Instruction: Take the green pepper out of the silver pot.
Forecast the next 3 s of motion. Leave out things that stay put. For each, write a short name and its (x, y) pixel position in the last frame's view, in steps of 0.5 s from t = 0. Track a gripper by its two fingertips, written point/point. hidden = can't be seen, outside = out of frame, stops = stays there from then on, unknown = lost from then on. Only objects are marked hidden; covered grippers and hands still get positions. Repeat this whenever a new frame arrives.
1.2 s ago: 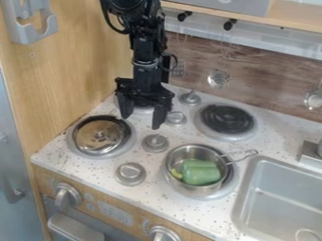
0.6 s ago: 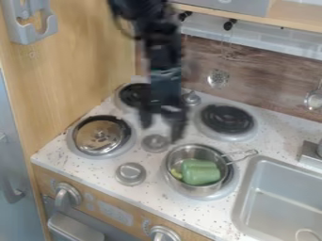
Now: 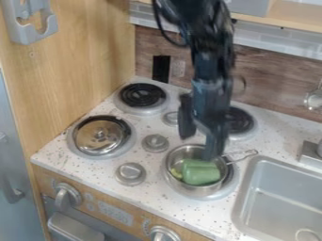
green pepper: (198, 173) (198, 172) (197, 168) (195, 133) (185, 107) (175, 122) (170, 130)
black robot gripper: (184, 139)/(209, 161) (189, 163)/(210, 184) (190, 160)/(211, 181) (186, 128)/(208, 146) (175, 104)/(198, 118) (165, 118)/(187, 131) (159, 128)/(182, 141)

